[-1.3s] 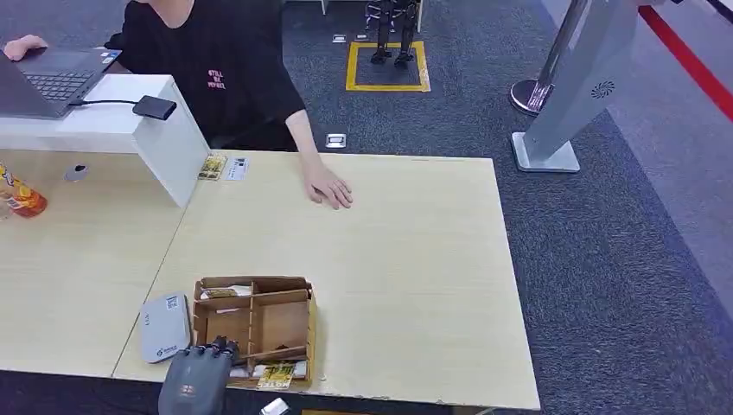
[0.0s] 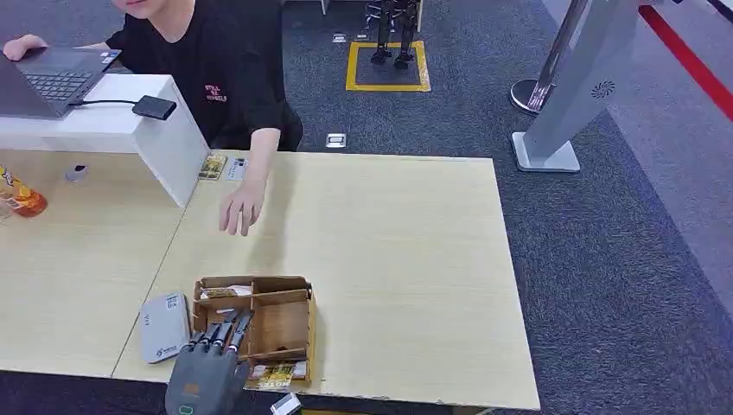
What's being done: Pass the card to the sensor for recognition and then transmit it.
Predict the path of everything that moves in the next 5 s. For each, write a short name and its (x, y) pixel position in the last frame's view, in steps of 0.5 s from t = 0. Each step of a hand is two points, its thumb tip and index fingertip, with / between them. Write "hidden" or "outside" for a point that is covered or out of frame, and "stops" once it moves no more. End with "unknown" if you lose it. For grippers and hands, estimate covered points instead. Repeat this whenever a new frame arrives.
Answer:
yellow printed card: (274, 375) (275, 371) (273, 360) stops
divided cardboard box: (254, 331) (255, 328) (257, 316) stops
grey robot hand: (247, 365)/(250, 312) (253, 359)/(251, 296) (258, 362)/(254, 296) (261, 366)/(261, 299) (265, 369)/(267, 301) (261, 359)/(264, 295) (267, 355)/(265, 290) (286, 367)/(287, 294) (277, 380)/(285, 309) (258, 376)/(274, 312) (259, 370)/(275, 320)
human hand on the right: (222, 228)/(233, 234) (210, 272)/(236, 279) (149, 283)/(145, 291) (155, 314)/(160, 326) (160, 345)/(175, 361) (159, 347)/(172, 364) (139, 268)/(139, 281) (262, 210)/(274, 219) (298, 201)/(310, 210) stops

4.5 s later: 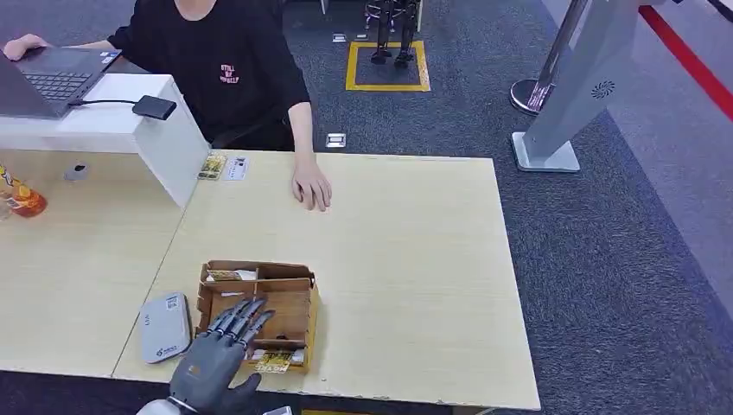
yellow printed card: (273, 361) (275, 360) (275, 361) (276, 361) (275, 361) (272, 362) (270, 363) (269, 361) (244, 342) (203, 312) (144, 282)
grey robot hand: (258, 376)/(274, 312) (259, 370)/(275, 320) (265, 374)/(277, 328) (265, 374)/(276, 334) (261, 372)/(267, 348) (257, 369)/(261, 356) (254, 367)/(259, 355) (252, 362)/(258, 350) (225, 347)/(231, 332) (180, 326)/(185, 307) (120, 302)/(123, 279)

